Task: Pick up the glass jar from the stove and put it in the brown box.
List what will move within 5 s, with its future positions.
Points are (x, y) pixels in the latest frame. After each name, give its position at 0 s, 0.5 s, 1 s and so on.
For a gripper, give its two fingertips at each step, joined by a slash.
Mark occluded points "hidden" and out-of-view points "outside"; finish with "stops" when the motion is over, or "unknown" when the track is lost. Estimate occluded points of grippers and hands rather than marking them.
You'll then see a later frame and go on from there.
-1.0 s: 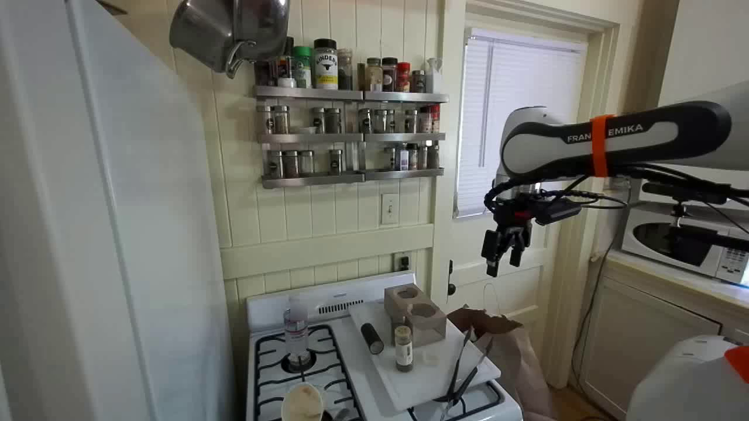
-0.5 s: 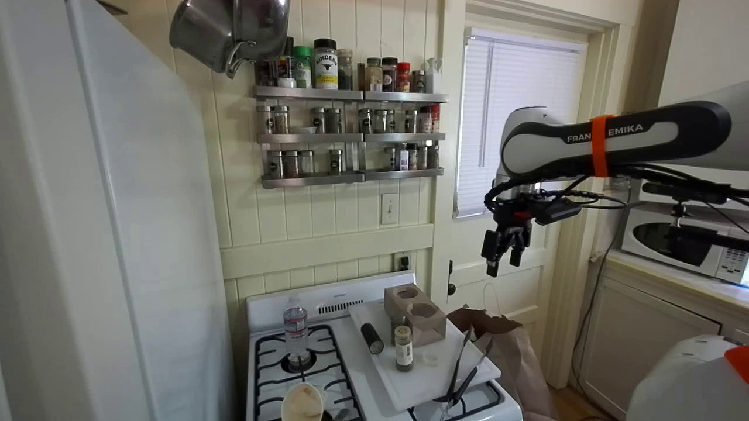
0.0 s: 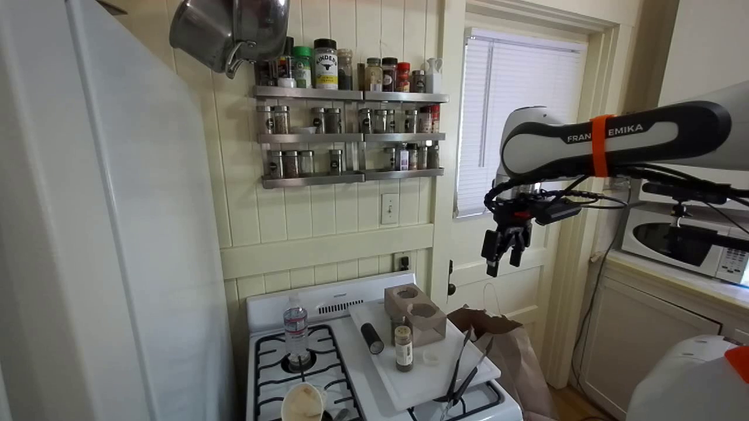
gripper: (514, 266)/(493, 276) (514, 266)/(493, 276) (514, 266)/(493, 276) (503, 267)/(484, 277) (452, 293)/(439, 308) (444, 300)/(432, 316) (437, 303)/(423, 323) (434, 318)/(419, 338) (436, 326)/(422, 345) (418, 315)/(402, 334) (414, 321)/(398, 342)

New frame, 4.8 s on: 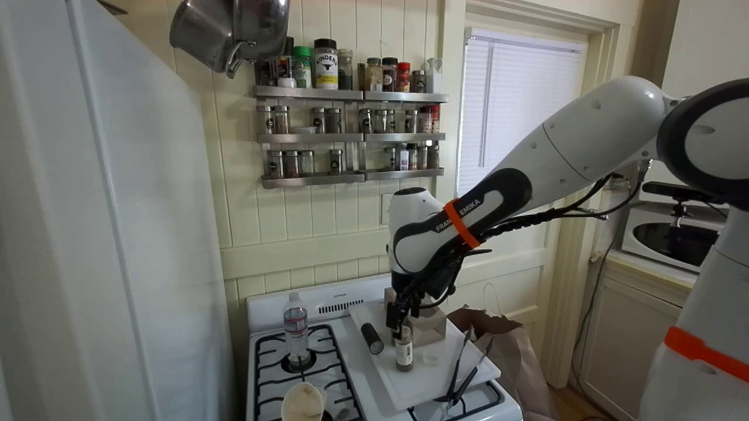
glass spice jar with white label: (404, 349) (404, 349) (404, 349) (402, 342) (401, 308) (410, 280) (419, 252) (412, 254) (408, 262) (408, 274) (408, 284)
gripper: (414, 317)/(399, 338) (413, 327)/(397, 347) (409, 335)/(396, 351) (404, 337)/(396, 348) (405, 295)/(396, 305) (425, 244)/(413, 248) (425, 243)/(413, 247) (420, 251)/(408, 255) (413, 260)/(400, 263) (416, 269)/(403, 273) (411, 279)/(399, 283)

